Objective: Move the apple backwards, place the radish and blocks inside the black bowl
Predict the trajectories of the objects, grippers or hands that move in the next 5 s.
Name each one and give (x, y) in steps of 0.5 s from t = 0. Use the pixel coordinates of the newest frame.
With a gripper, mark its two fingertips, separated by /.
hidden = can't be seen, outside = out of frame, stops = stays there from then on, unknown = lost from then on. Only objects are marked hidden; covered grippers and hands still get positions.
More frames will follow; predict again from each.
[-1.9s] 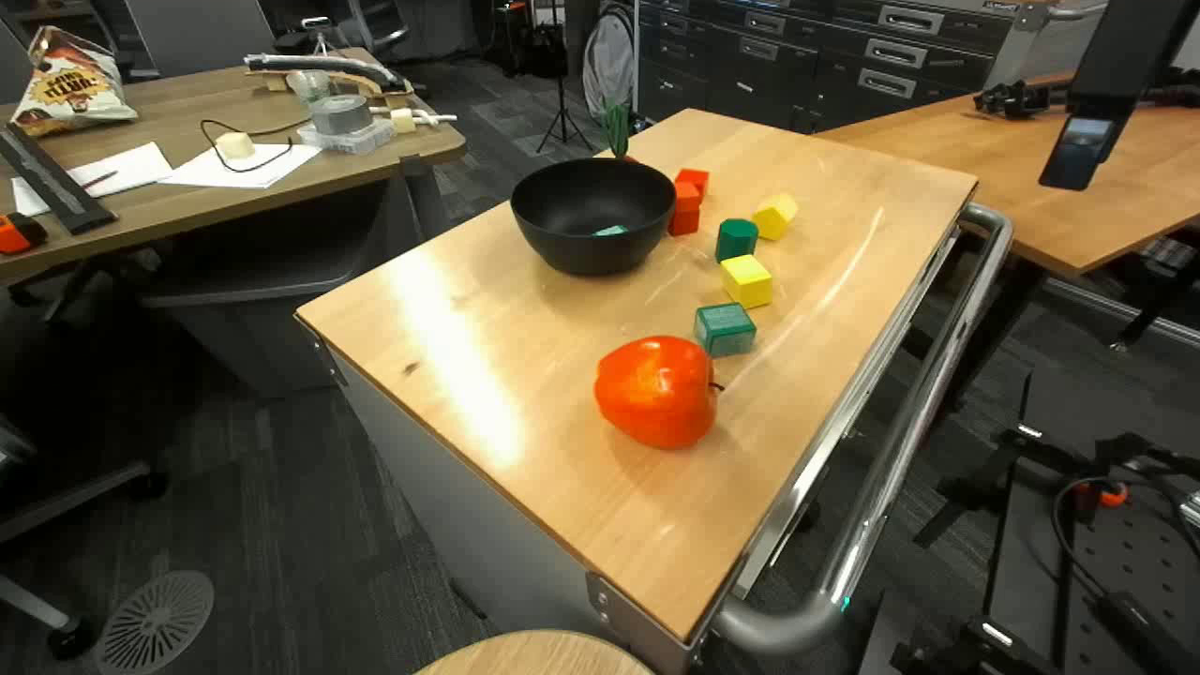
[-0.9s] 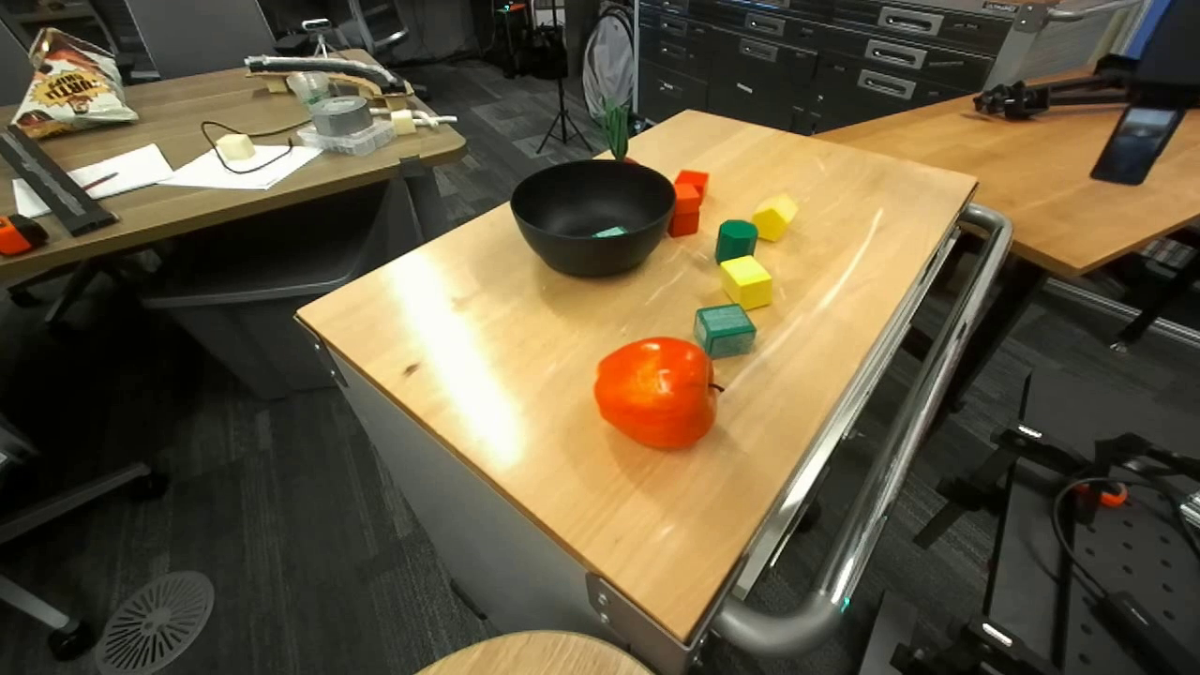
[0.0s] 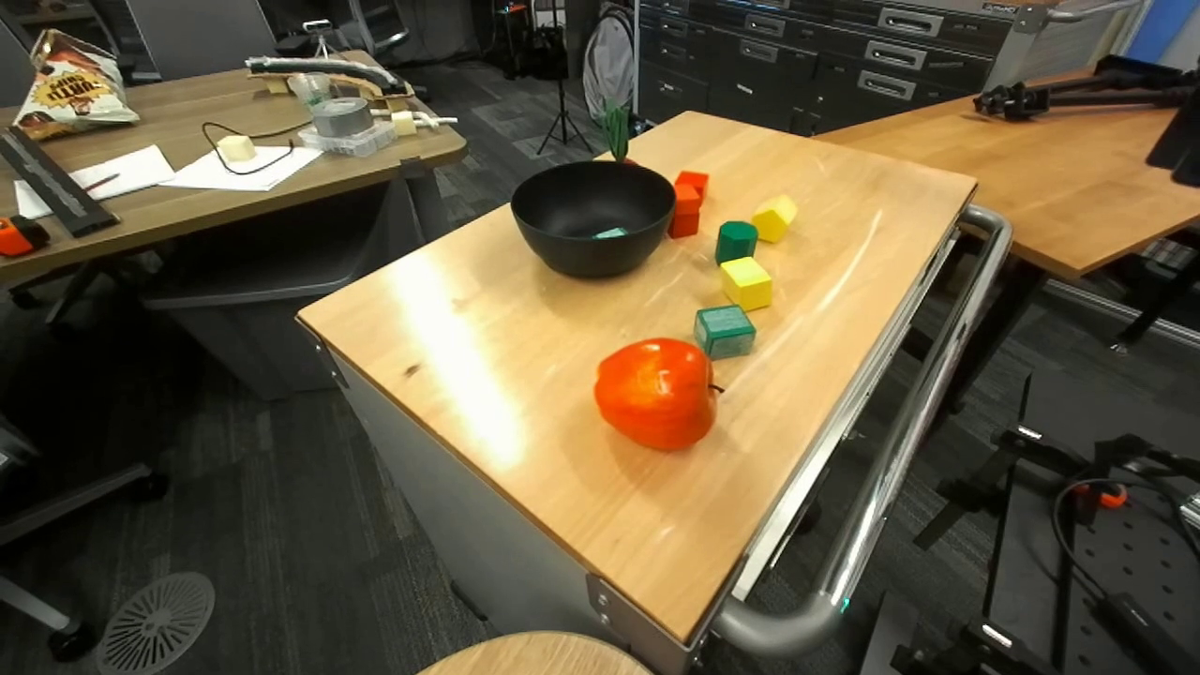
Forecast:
gripper: (1170, 166)/outside (1170, 166)/outside (1145, 158)/(1170, 176) (907, 108)/(900, 135) (803, 261)/(811, 342) (783, 280)/(792, 370) (681, 333)/(685, 446) (627, 266)/(640, 379) (648, 280)/(661, 389) (677, 324)/(679, 427) (679, 357)/(661, 438)

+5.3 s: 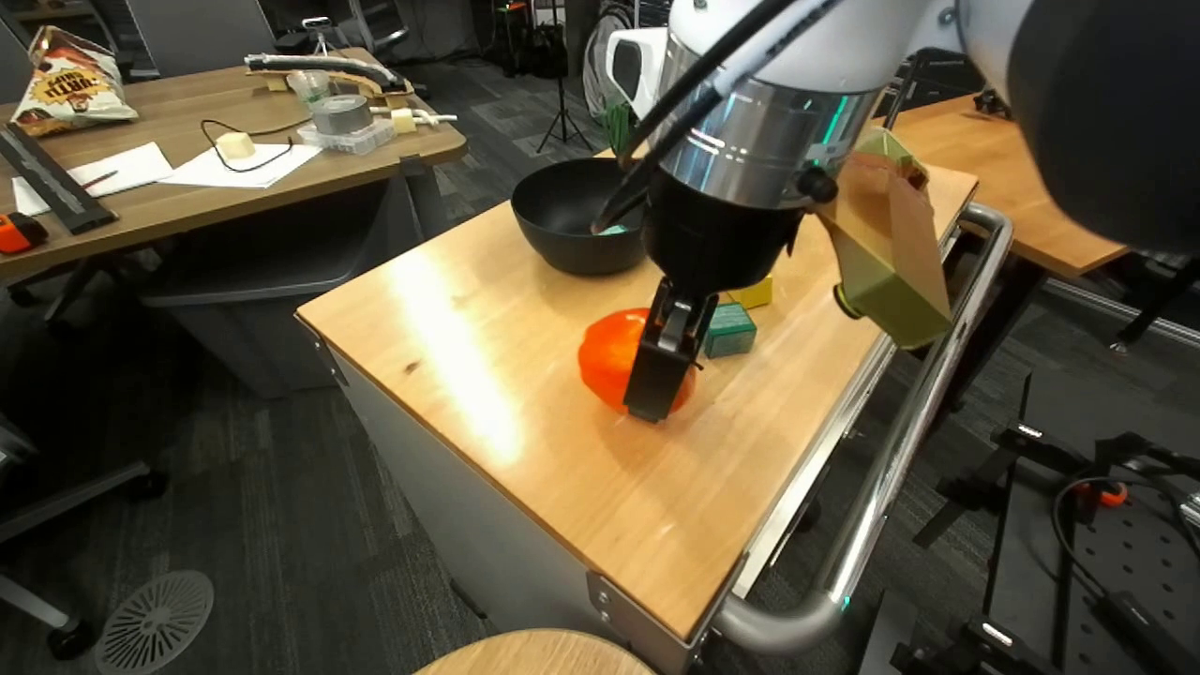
red apple: (637, 362) (622, 148) (651, 99) (692, 71) (685, 99) (612, 188) (506, 260) (523, 295) (559, 324) (596, 352) (474, 313)
gripper: (670, 342)/(644, 416) (629, 132)/(601, 193) (686, 118)/(637, 163) (726, 52)/(666, 93) (718, 114)/(648, 140) (659, 205)/(575, 206) (550, 271)/(438, 276) (601, 317)/(516, 362) (649, 333)/(590, 389) (647, 348)/(597, 407) (505, 292)/(446, 342)

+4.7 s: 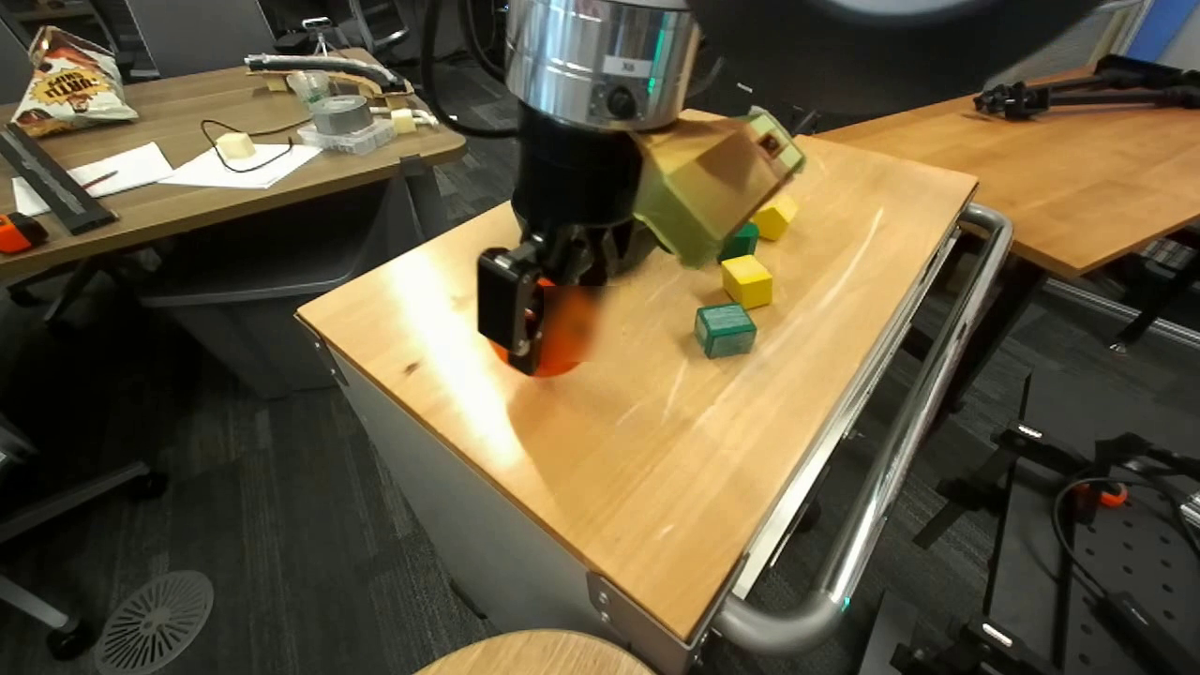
red apple: (540, 323) (420, 303) (359, 271) (369, 239) (397, 247) (424, 266) (439, 272) (456, 259) stops
gripper: (580, 315)/(523, 368) (455, 297)/(396, 347) (385, 265)/(331, 316) (398, 223)/(352, 273) (429, 231)/(388, 283) (455, 248)/(416, 301) (467, 239)/(422, 301) (453, 179)/(394, 232) (456, 188)/(398, 241) stops

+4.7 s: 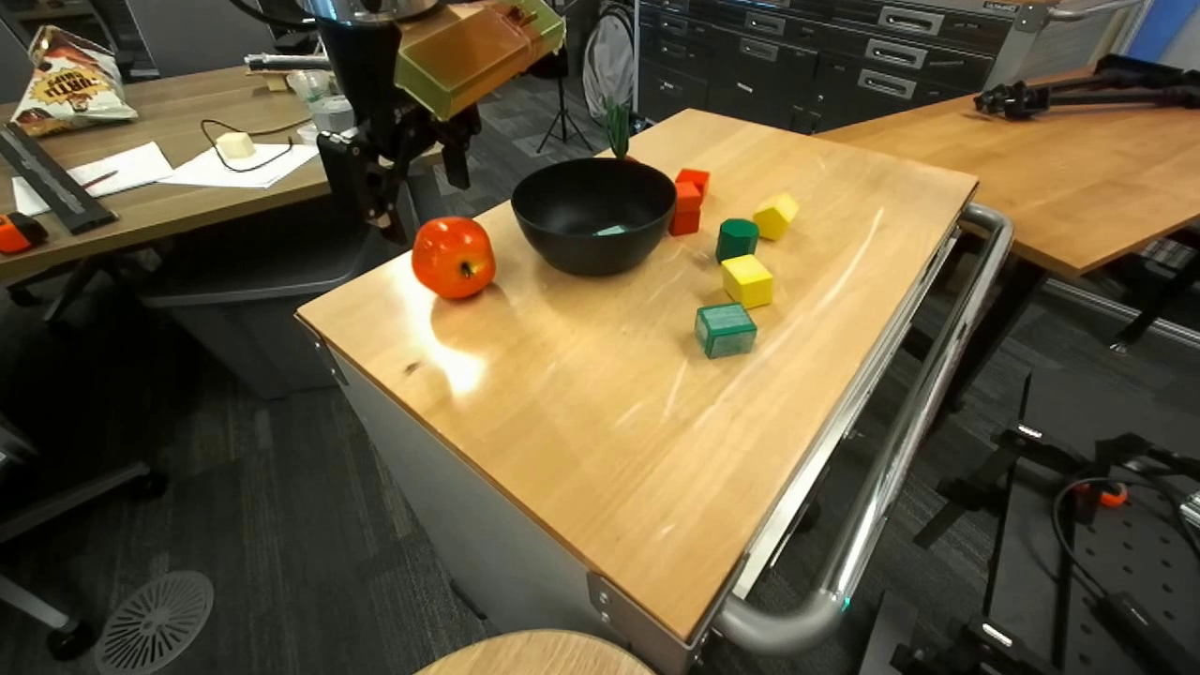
gripper: (456, 188)/(398, 241) (456, 188)/(398, 241) (457, 189)/(399, 242) (489, 140)/(435, 192) (589, 19)/(528, 60) (604, 31)/(545, 73) outside/(618, 43) (686, 41)/(624, 81) (677, 93)/(619, 129) (654, 128)/(629, 144) (637, 129)/(635, 130)

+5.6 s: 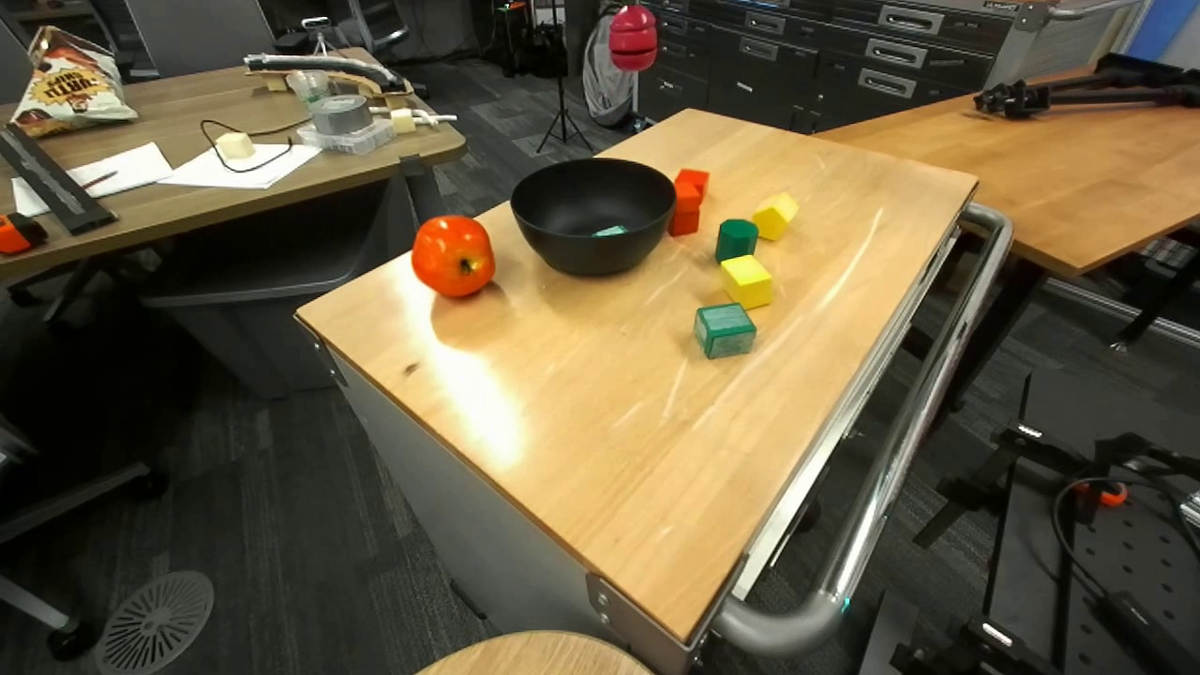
toy radish with green leaves: (632, 21) (638, 55) (617, 110) (615, 174) (617, 188) stops
gripper: outside outside (631, 65)/(630, 67) (627, 124)/(618, 134) (662, 55)/(627, 83) (757, 24)/(686, 45) (751, 53)/(681, 72) (730, 119)/(664, 134) (724, 147)/(659, 162) (721, 176)/(655, 188) (696, 203)/(661, 206)

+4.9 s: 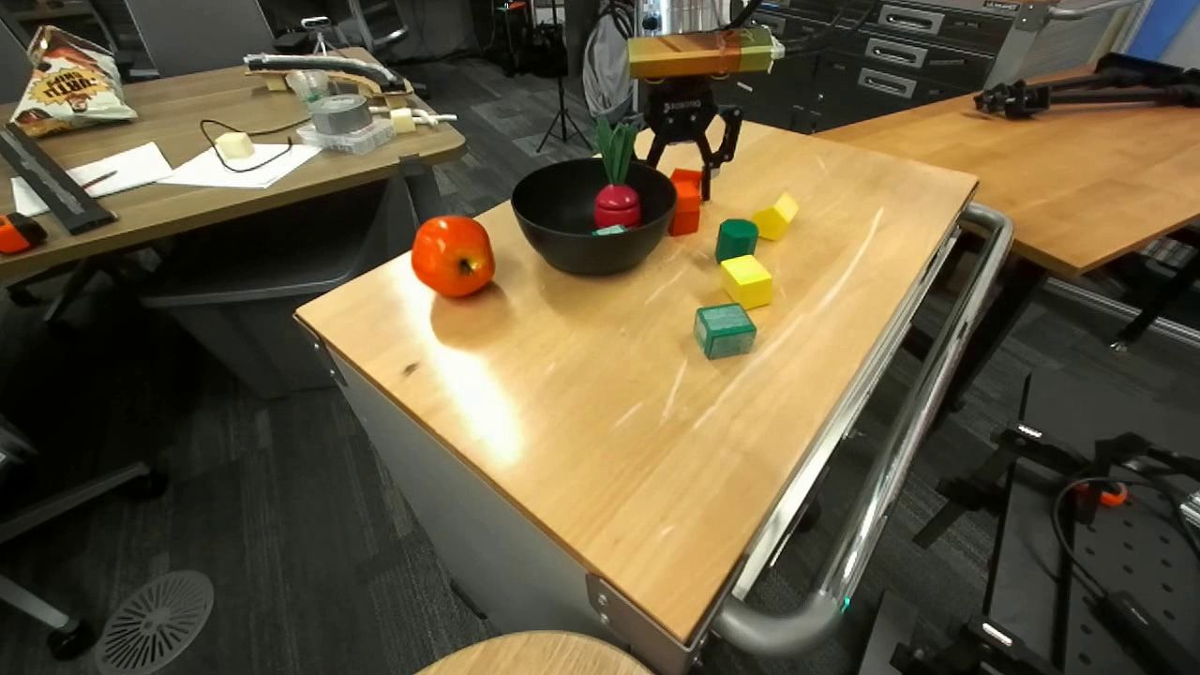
red block: (686, 186) (670, 163) (633, 80) (604, 114) (586, 197) (573, 228) stops
gripper: (705, 201)/(661, 207) (687, 188)/(656, 189) (667, 72)/(631, 73) (610, 138)/(575, 147) (618, 205)/(590, 221) (649, 159)/(596, 191) (744, 81)/(686, 104) (766, 95)/(706, 112) (760, 122)/(696, 135) (737, 165)/(674, 170) (719, 188)/(659, 194)

